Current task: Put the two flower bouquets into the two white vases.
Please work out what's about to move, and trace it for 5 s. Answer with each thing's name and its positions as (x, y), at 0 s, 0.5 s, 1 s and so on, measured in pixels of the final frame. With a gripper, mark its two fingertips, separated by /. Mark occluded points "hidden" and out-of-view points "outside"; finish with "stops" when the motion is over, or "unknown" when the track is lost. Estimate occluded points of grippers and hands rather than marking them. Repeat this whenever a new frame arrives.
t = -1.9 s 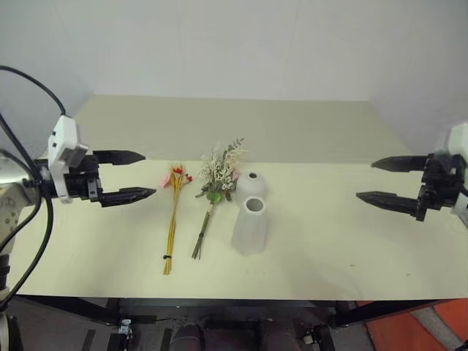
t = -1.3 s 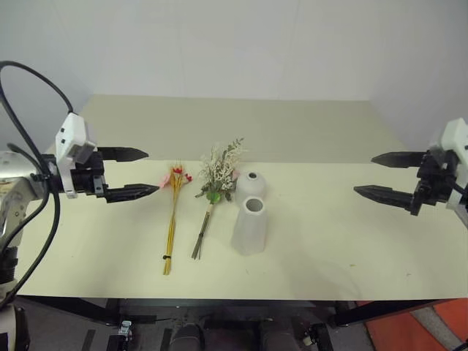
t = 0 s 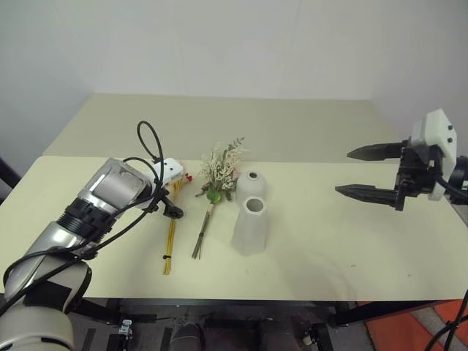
yellow wheat bouquet with red flowers: (174, 212) (164, 210) (151, 181) (205, 103) (260, 64) (282, 72) (287, 75) (290, 76) (291, 80) (291, 88) (295, 89)
left gripper: (160, 210)/(182, 216) (161, 206)/(167, 209) (145, 182)/(150, 185) (204, 111)/(208, 114) (260, 83)/(264, 86) (279, 96)/(282, 98) (283, 99)/(286, 101) (285, 98)/(289, 101) (285, 103)/(289, 106) (281, 115)/(285, 118) (284, 118)/(288, 121)
right gripper: (347, 155)/(334, 188) (347, 156)/(335, 189) (351, 160)/(338, 193) (361, 160)/(344, 191) (370, 158)/(350, 187) (374, 161)/(352, 189) (376, 159)/(354, 187) (376, 157)/(353, 186) stops

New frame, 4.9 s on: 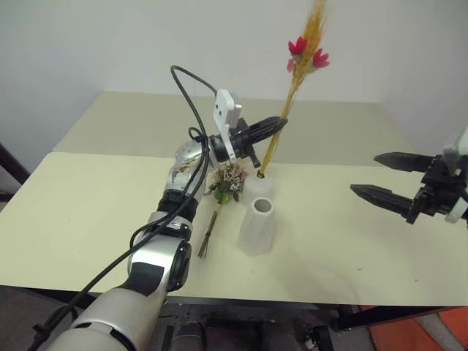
yellow wheat bouquet with red flowers: (295, 89) (295, 89) (293, 87) (292, 97) (291, 107) (291, 116) (290, 115) (288, 115) (294, 116) stops
pink rose and white flower bouquet: (224, 191) (224, 191) (224, 191) (223, 191) (222, 191) (223, 191) (219, 189) (214, 188) (190, 111) (221, 57) (290, 48)
left gripper: (284, 118)/(287, 121) (284, 118)/(288, 121) (284, 117)/(289, 120) (257, 128)/(265, 137) (229, 139)/(241, 155) (197, 161)/(214, 179) (199, 178)/(210, 189) (200, 195)/(206, 199) (190, 139)/(195, 142) (229, 99)/(234, 102) (299, 93)/(304, 97)
right gripper: (373, 159)/(350, 187) (372, 159)/(349, 187) (369, 160)/(345, 188) (366, 162)/(344, 190) (364, 163)/(344, 193) (363, 164)/(344, 194) (364, 164)/(350, 197) (366, 164)/(357, 201) (374, 164)/(373, 203) (379, 164)/(381, 204) (380, 165)/(382, 205)

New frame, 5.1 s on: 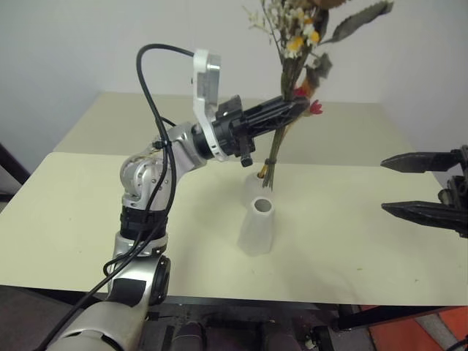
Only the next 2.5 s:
pink rose and white flower bouquet: (295, 53) (305, 75) (307, 91) (309, 109) (291, 137) (287, 143)
left gripper: (305, 98)/(310, 102) (302, 128)/(306, 133) (298, 149)/(302, 154) (293, 168)/(298, 177) (239, 186)/(244, 209) (166, 175)/(172, 206)
right gripper: (380, 165)/(381, 205) (379, 167)/(378, 208) (379, 167)/(376, 208) (379, 166)/(376, 206) (380, 165)/(375, 203) (380, 166)/(373, 201)

